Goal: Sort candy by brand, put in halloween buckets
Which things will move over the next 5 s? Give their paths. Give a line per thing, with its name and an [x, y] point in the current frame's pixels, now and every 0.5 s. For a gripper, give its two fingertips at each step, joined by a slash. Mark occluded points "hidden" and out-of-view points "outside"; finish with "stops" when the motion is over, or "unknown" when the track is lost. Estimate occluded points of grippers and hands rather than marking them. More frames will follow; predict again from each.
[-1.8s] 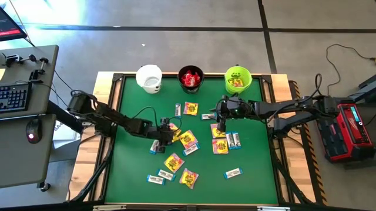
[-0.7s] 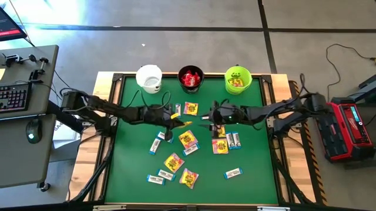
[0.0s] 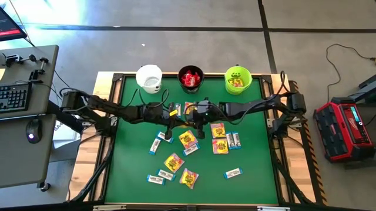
yellow and pink candy packet: [186, 124] [206, 102] [226, 80] [234, 73] [235, 77] [236, 80] stops
robot's left gripper: [186, 124]/[186, 124] [186, 118]/[187, 121] [186, 116]/[187, 122] [186, 116]/[186, 122] [185, 117]/[185, 122] [183, 116]/[184, 121] [182, 115]/[183, 120] [180, 123]/[180, 128] [183, 135]/[180, 140] [183, 134]/[181, 139] [184, 137]/[184, 138]
robot's right gripper: [186, 125]/[186, 123] [192, 116]/[193, 116] [226, 80]/[226, 80] [236, 75]/[236, 75] [237, 80]/[241, 76] [233, 75]/[235, 72] [216, 85]/[216, 85] [209, 103]/[209, 103] [209, 106]/[209, 106] [209, 106]/[209, 106] [207, 111]/[207, 111]

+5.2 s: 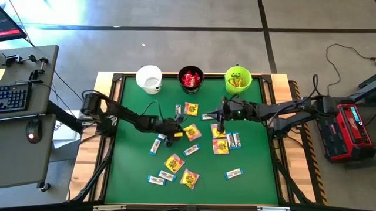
yellow and pink candy packet: [192, 132] [194, 128] [194, 127] [194, 126] [194, 125] [193, 123] [193, 123] [193, 123] [193, 123] [193, 119] [193, 116]
robot's left gripper: [186, 132]/[186, 132] [193, 124]/[193, 124] [189, 123]/[189, 123] [187, 123]/[187, 123] [188, 121]/[188, 121] [189, 115]/[189, 115] stops
robot's right gripper: [207, 115]/[207, 114] [204, 125]/[205, 118] [201, 133]/[202, 126] [197, 134]/[196, 128] [196, 129]/[196, 128] [204, 109]/[204, 109] [206, 113]/[206, 112] [198, 134]/[198, 129] [198, 128]/[198, 123] [198, 124]/[198, 121] [197, 119]/[197, 119]

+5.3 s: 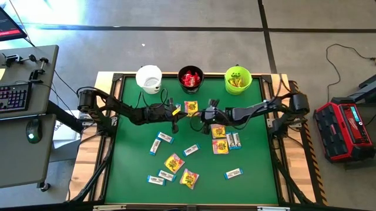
yellow and pink candy packet: [193, 114] [209, 88] [225, 77] [231, 73] [235, 78] hidden hidden hidden [237, 81] stops
robot's left gripper: [188, 114]/[188, 114] [188, 114]/[188, 114] [188, 113]/[188, 113] [187, 109]/[187, 109] [187, 109]/[187, 109] [187, 109]/[187, 109] [187, 111]/[187, 111] [188, 113]/[188, 113] [185, 115]/[185, 115] [185, 113]/[185, 115] [181, 129]/[181, 129]
robot's right gripper: [198, 114]/[198, 114] [214, 90]/[214, 90] [228, 74]/[228, 74] [235, 70]/[235, 70] [241, 68]/[241, 68] [238, 73]/[240, 72] [231, 75]/[237, 72] [216, 104]/[219, 99] [200, 114]/[201, 108] [197, 114]/[198, 110] [194, 114]/[194, 113]

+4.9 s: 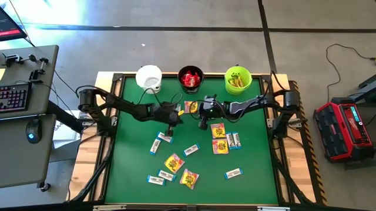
yellow and pink candy packet: [174, 163] [174, 163] [174, 163] [175, 164] [177, 166] [178, 167] stops
robot's left gripper: [183, 123]/[183, 123] [171, 145]/[171, 145] [169, 155]/[168, 158] [170, 156]/[170, 159] [171, 161]/[171, 163] [173, 161]/[173, 164] [177, 161]/[177, 162] [177, 160]/[177, 160] [175, 160]/[175, 160] [175, 160]/[175, 164] [177, 158]/[178, 163]
robot's right gripper: [194, 114]/[194, 113] [193, 113]/[193, 113] [191, 113]/[191, 113] [191, 116]/[191, 115] [190, 116]/[190, 115] [190, 116]/[190, 116] [190, 118]/[190, 117] [190, 123]/[190, 122] [193, 139]/[193, 139] [195, 150]/[195, 150] [196, 154]/[195, 153]

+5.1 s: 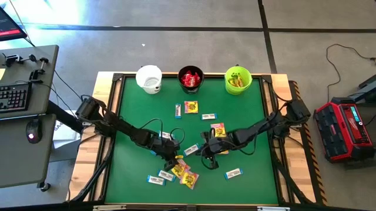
yellow and pink candy packet: [180, 168] [182, 169] [184, 171] [184, 164] [185, 154] [188, 138] [189, 137] [189, 133] [190, 127] [200, 113] [216, 94]
robot's left gripper: [178, 160]/[179, 164] [177, 163]/[178, 167] [179, 166]/[180, 170] [181, 165]/[181, 165] [182, 150]/[182, 150] [184, 136]/[184, 136] [186, 136]/[186, 136] [187, 132]/[187, 133] [188, 121]/[188, 128] [186, 114]/[187, 120] [187, 115]/[188, 121]
robot's right gripper: [196, 154]/[196, 154] [196, 155]/[196, 155] [196, 155]/[196, 155] [195, 154]/[195, 154] [198, 147]/[198, 146] [193, 139]/[193, 133] [191, 136]/[191, 131] [191, 133]/[191, 132] [190, 126]/[190, 126] [195, 109]/[195, 109] [217, 82]/[217, 82]

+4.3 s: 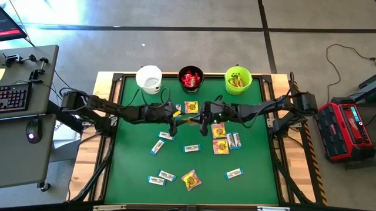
yellow and pink candy packet: [193, 121] [209, 102] [226, 82] [235, 76] [237, 79] stops
robot's right gripper: [191, 119]/[191, 119] [205, 91]/[205, 91] [228, 74]/[228, 74] [241, 72]/[241, 72] [237, 75]/[241, 72] [217, 95]/[222, 90] [215, 143]/[216, 135] [217, 156]/[217, 149] [216, 154]/[216, 148] [216, 151]/[216, 151] [215, 146]/[215, 146]

